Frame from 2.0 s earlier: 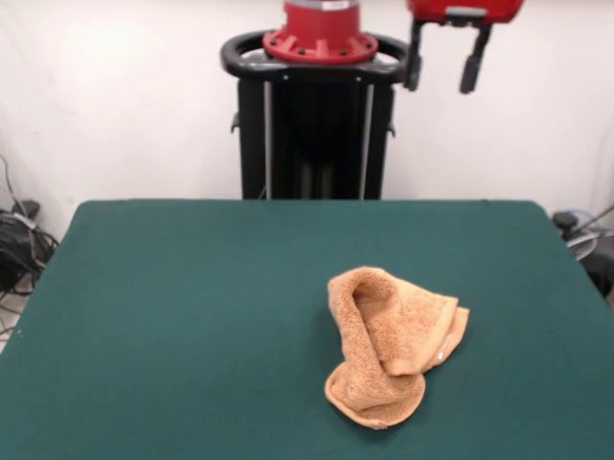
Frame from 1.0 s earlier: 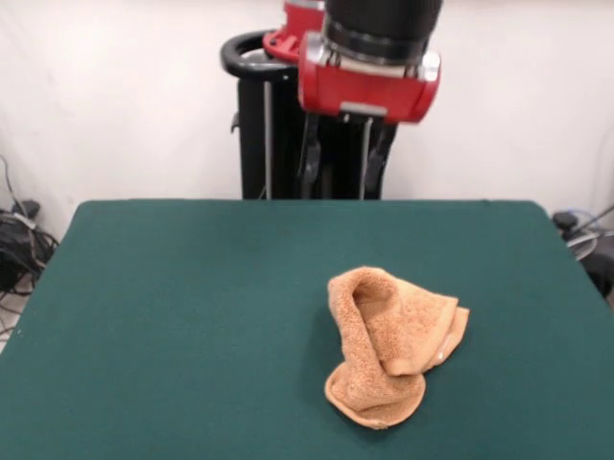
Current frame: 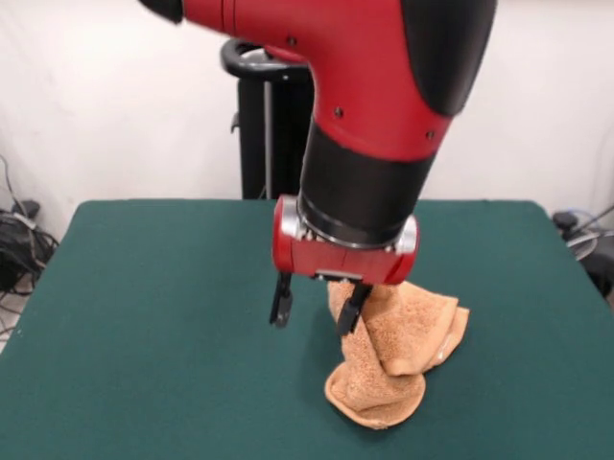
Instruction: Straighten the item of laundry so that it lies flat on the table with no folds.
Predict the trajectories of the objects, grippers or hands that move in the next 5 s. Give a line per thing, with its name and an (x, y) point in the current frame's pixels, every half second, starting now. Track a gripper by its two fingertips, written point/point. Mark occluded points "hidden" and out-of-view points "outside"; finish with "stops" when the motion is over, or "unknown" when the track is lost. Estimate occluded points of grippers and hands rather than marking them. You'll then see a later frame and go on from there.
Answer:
gripper: (341, 323)/(296, 319) (337, 338)/(293, 335) (313, 341)/(267, 335) (324, 340)/(276, 335) (332, 297)/(290, 291) (316, 262)/(277, 255) (287, 261)/(248, 254) (268, 261)/(230, 253) (247, 256)/(212, 248) (277, 275)/(241, 269) (400, 295)/(356, 295)

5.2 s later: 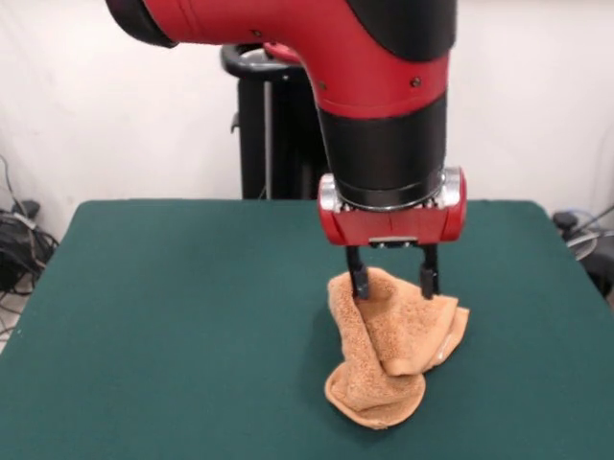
gripper: (429, 290)/(383, 292) (434, 272)/(391, 275) (470, 262)/(431, 266) (484, 274)/(450, 278) (454, 260)/(421, 263) (421, 240)/(388, 241) (409, 247)/(378, 247) (415, 282)/(385, 282) (426, 284)/(397, 285) (424, 282)/(396, 282) (414, 288)/(386, 288)

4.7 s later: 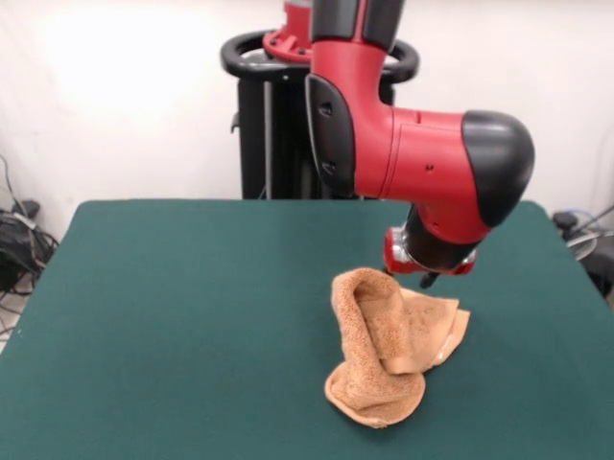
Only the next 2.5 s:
orange towel: (391, 344) (388, 346) (388, 346) (386, 346) (370, 344) (359, 342)
gripper: (422, 282)/(394, 282) (411, 290)/(383, 289) (408, 296)/(379, 295) (409, 307)/(377, 303) (377, 310)/(344, 300) (209, 283)/(177, 263)

